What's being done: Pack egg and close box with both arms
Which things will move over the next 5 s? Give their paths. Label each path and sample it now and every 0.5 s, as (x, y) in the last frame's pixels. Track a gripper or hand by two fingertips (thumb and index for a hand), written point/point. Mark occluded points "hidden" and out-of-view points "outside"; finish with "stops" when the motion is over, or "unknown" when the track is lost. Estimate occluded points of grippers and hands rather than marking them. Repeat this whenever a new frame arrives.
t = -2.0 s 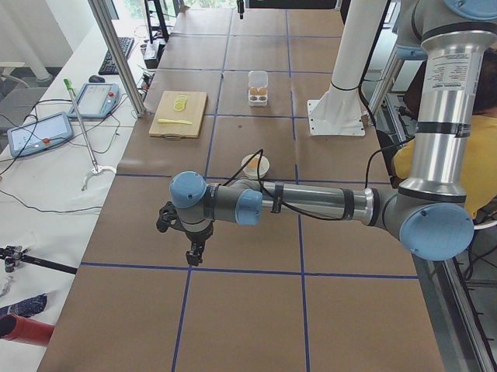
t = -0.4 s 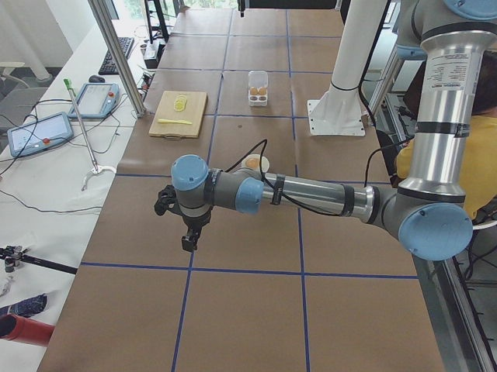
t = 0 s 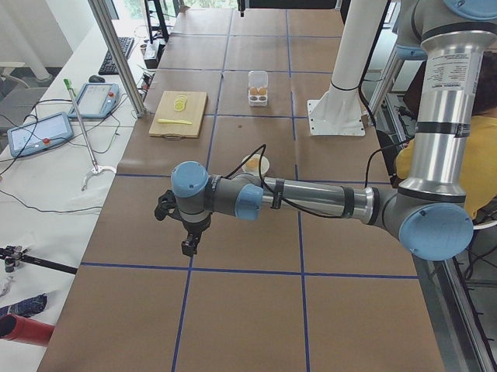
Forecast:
robot's left gripper: (194, 252)/(206, 227) (195, 235)/(209, 213) (217, 192)/(224, 172) (235, 171)/(236, 152) (248, 162)/(245, 146) (257, 162)/(253, 148) (255, 165)/(252, 152) (254, 168)/(251, 156) (256, 169)/(253, 157) stops

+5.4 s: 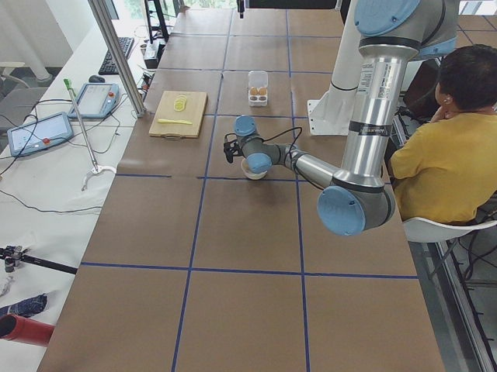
person's hand: (446, 113)/(441, 106) (446, 113)/(441, 106) (441, 115)/(439, 106) (435, 117)/(434, 108) (429, 118)/(428, 111) (425, 122)/(426, 116) (417, 127)/(418, 122) (409, 133)/(411, 129) (409, 133)/(410, 129) stops
robot's left gripper: (254, 169)/(252, 160) (257, 165)/(255, 156) (248, 142)/(247, 133) (250, 110)/(250, 101) (258, 96)/(258, 88) (259, 94)/(259, 86) (259, 95)/(259, 86) (259, 97)/(259, 82) (253, 98)/(252, 81) (239, 109)/(240, 92) (229, 117)/(231, 99)
robot's right gripper: (242, 20)/(240, 14) (242, 20)/(240, 14) (242, 20)/(240, 14) (242, 20)/(240, 14) (242, 20)/(240, 15) (242, 20)/(240, 15) (242, 20)/(240, 15) (242, 21)/(240, 16) (242, 32)/(240, 27) (245, 54)/(245, 49) (258, 77)/(260, 73)

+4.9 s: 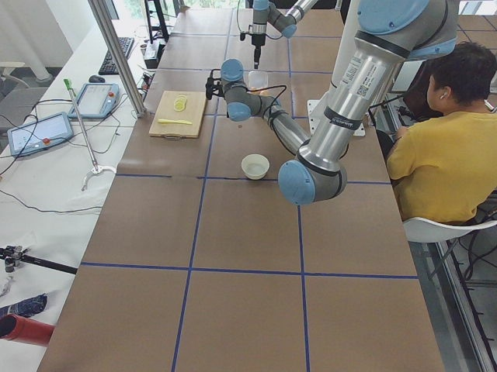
robot's left gripper: (230, 116)/(232, 98) (226, 120)/(228, 102) (224, 121)/(226, 103) (223, 144)/(228, 125) (211, 184)/(222, 166) (188, 242)/(207, 222) (195, 271)/(211, 245) (211, 275)/(216, 246) (217, 262)/(221, 235) (215, 261)/(225, 236) (221, 262)/(231, 236)
robot's right gripper: (256, 71)/(257, 67) (262, 92)/(263, 86) (261, 92)/(263, 86) (256, 81)/(258, 74) (248, 53)/(249, 46) (245, 20)/(246, 14) (251, 7)/(250, 0) (250, 8)/(249, 2) (246, 10)/(246, 4) stops

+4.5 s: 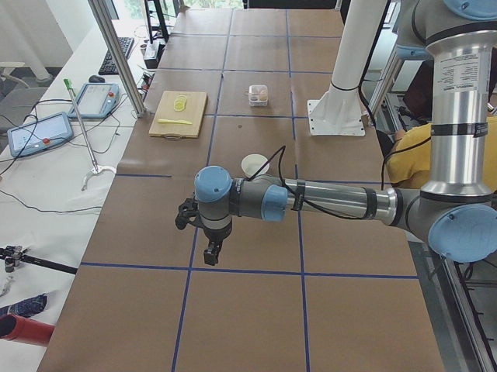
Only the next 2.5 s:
robot's left gripper: (215, 261)/(225, 236) (220, 261)/(231, 236) (223, 259)/(233, 234) (214, 254)/(225, 229) (206, 250)/(219, 225) (209, 257)/(220, 232)

